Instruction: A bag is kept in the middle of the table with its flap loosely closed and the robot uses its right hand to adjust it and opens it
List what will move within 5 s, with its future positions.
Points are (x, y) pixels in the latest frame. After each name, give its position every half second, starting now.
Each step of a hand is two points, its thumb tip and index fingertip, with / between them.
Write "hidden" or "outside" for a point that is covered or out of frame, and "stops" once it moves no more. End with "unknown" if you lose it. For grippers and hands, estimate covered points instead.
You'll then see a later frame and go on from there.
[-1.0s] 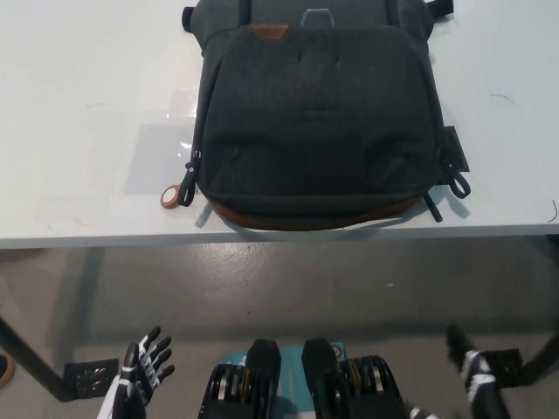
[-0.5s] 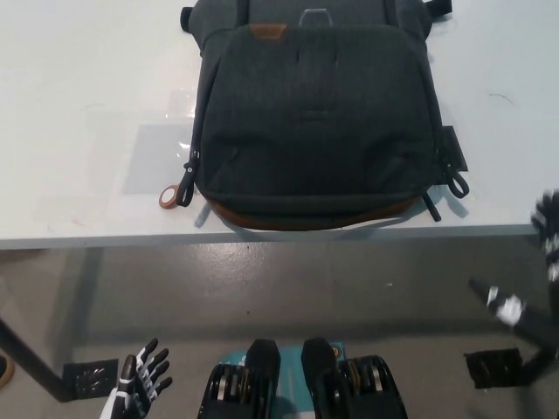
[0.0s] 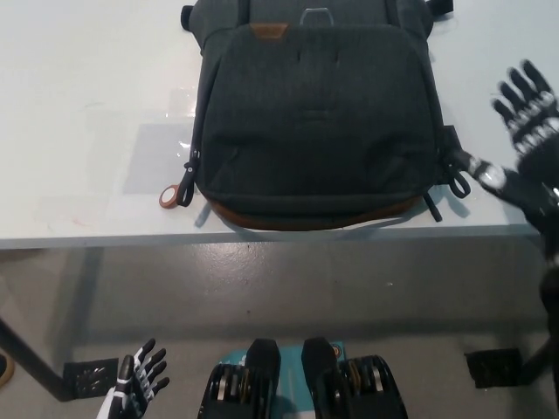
dark grey backpack: (316, 108) (316, 108) (312, 107) (311, 107) (312, 107) (320, 111) (325, 128) (319, 164) (319, 188) (325, 194) (321, 196)
left robot hand: (128, 356)/(153, 340) (128, 357)/(153, 340) (128, 355)/(153, 339) (130, 349)/(155, 331) (134, 345)/(159, 328) (137, 342)/(161, 326) (139, 335)/(163, 319) (141, 317)/(164, 302) (144, 303)/(167, 288) (147, 289)/(170, 276) (148, 291)/(170, 279)
right robot hand: (448, 155)/(495, 103) (396, 102)/(431, 55) (367, 104)/(409, 47) (377, 81)/(408, 50) (394, 71)/(411, 48) (413, 115)/(426, 85) (416, 200)/(423, 168) (379, 298)/(373, 265) (365, 378)/(360, 338) (391, 416)/(408, 362) (418, 414)/(462, 348)

